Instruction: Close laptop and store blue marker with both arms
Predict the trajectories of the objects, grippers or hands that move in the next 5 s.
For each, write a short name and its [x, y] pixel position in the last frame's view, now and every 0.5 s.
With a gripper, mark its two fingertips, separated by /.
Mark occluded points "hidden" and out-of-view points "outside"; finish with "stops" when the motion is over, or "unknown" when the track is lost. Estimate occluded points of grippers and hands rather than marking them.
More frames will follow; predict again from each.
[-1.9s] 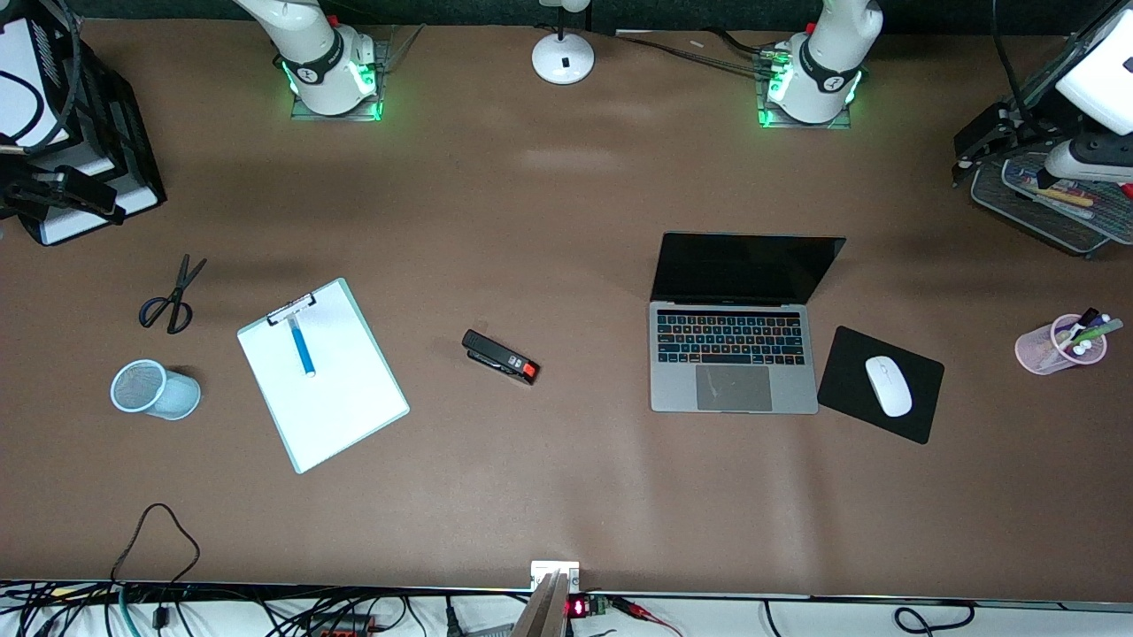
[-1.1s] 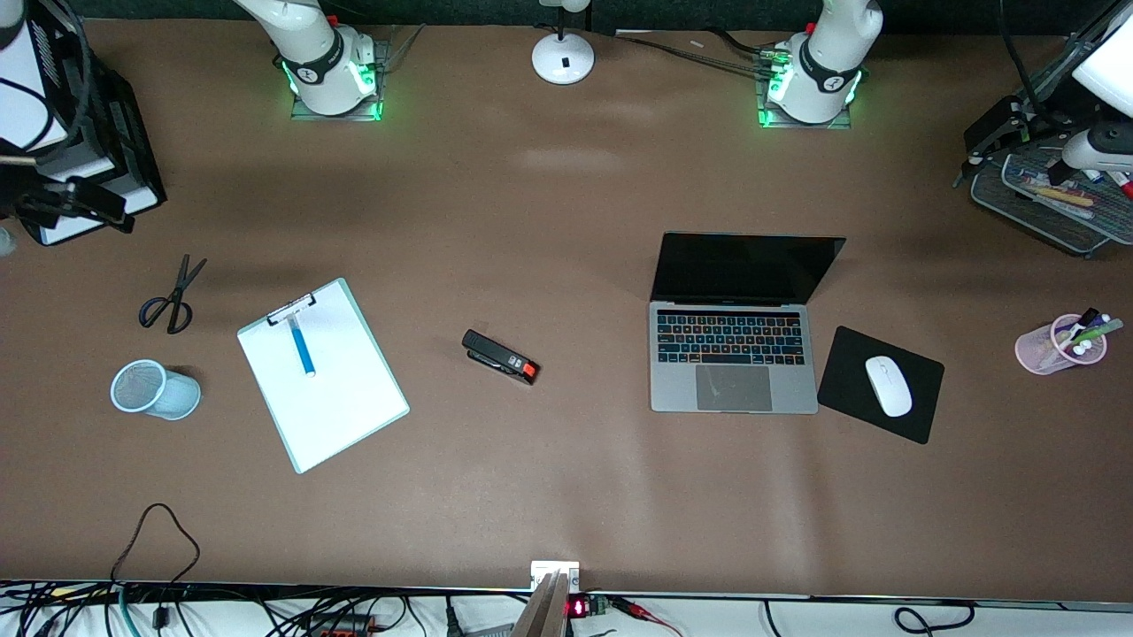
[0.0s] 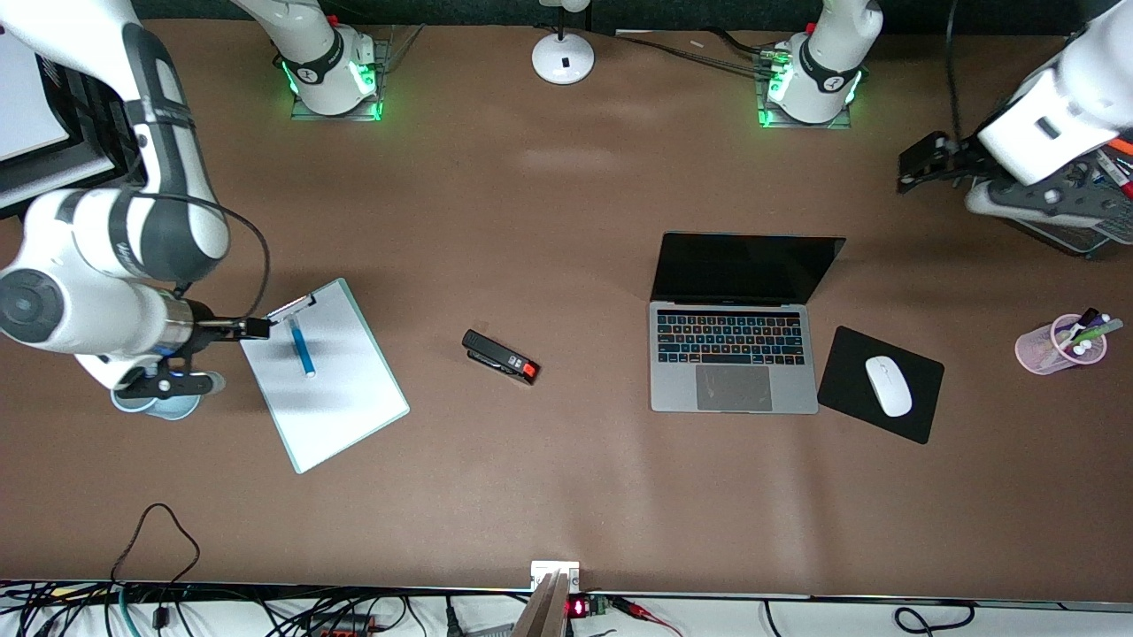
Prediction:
blue marker: [301, 343] [301, 343] [301, 343] [301, 343] [301, 343] [301, 343] [301, 343] [301, 343] [301, 343] [292, 352] [235, 364]
silver laptop: [738, 322] [738, 322] [738, 322] [738, 322] [738, 322] [738, 322] [737, 326] [735, 336] [733, 348] [733, 356] [733, 357]
robot's left gripper: [902, 187]/[971, 196] [815, 206]/[878, 210] [767, 205]/[824, 211] [754, 205]/[809, 211] [754, 209]/[807, 215] [751, 217]/[803, 222] [753, 238]/[805, 242] [749, 256]/[800, 260] [739, 278]/[790, 283] [731, 304]/[780, 308] [727, 322]/[775, 324]
robot's right gripper: [208, 336]/[263, 334] [239, 355]/[290, 344] [255, 376]/[302, 360] [271, 382]/[314, 361] [282, 380]/[316, 363] [288, 377]/[313, 364] [293, 375]/[311, 366] [296, 374]/[308, 367] [298, 373]/[309, 367] [297, 377]/[305, 373] [248, 401]/[258, 396]

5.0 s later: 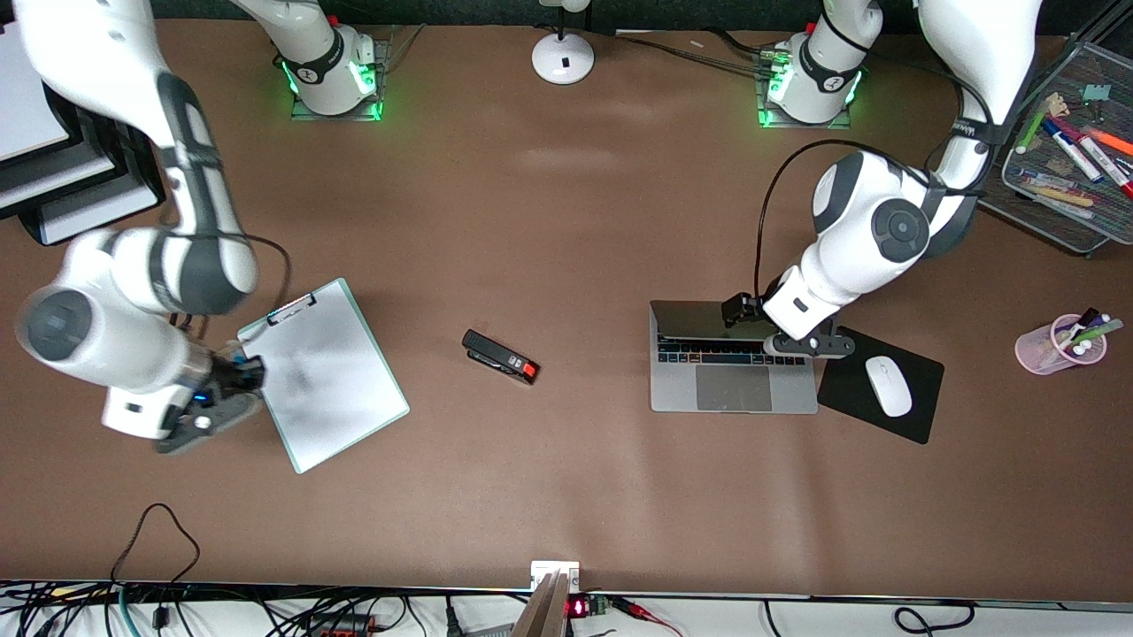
blue marker: [232, 364] [145, 382] [81, 379] [70, 366] [84, 361] [97, 362] [108, 364] [123, 367] [134, 370] stops
robot's left gripper: [727, 323]/[775, 325] [727, 337]/[774, 338] [722, 344]/[767, 344] [721, 356]/[765, 355] [719, 357]/[763, 356] [724, 364]/[767, 363] [739, 371]/[784, 370] [762, 370]/[810, 369] [810, 369]/[861, 366] [869, 341]/[928, 335] [945, 291]/[1015, 284]
robot's right gripper: [244, 401]/[254, 396] [159, 402]/[169, 394] [116, 393]/[125, 383] [92, 371]/[99, 360] [104, 367]/[111, 356] [120, 369]/[125, 358] [133, 369]/[138, 359] [140, 368]/[145, 359] [147, 369]/[151, 359] [157, 369]/[161, 360] [147, 373]/[151, 364]

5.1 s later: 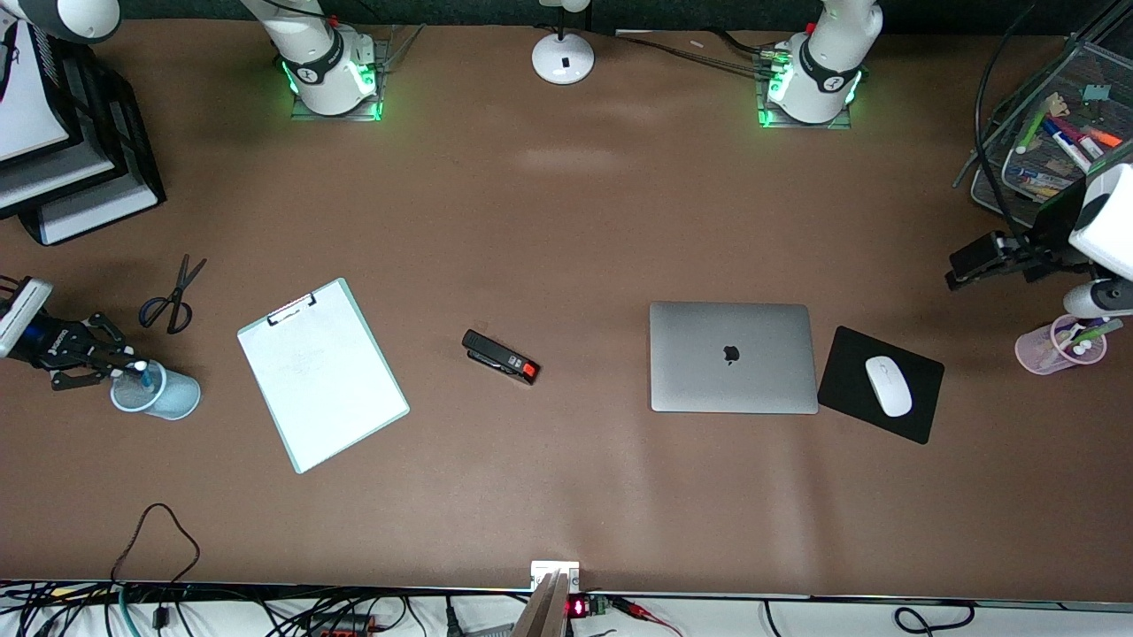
robot's left gripper: [950, 282]/[1021, 275] [981, 234]/[1060, 231] [985, 200]/[1072, 200] [977, 195]/[1059, 195] [970, 183]/[1050, 183] [965, 179]/[1044, 179] [955, 180]/[1033, 180] [958, 184]/[1035, 183] [953, 182]/[1029, 181] stops
robot's right gripper: [147, 375]/[152, 366] [152, 380]/[158, 367] [116, 390]/[140, 342] [68, 359]/[91, 303] [36, 329]/[61, 265] [100, 334]/[126, 273] [135, 314]/[180, 277] [162, 275]/[221, 265] [55, 226]/[125, 232] [50, 228]/[120, 232] [51, 213]/[120, 216]

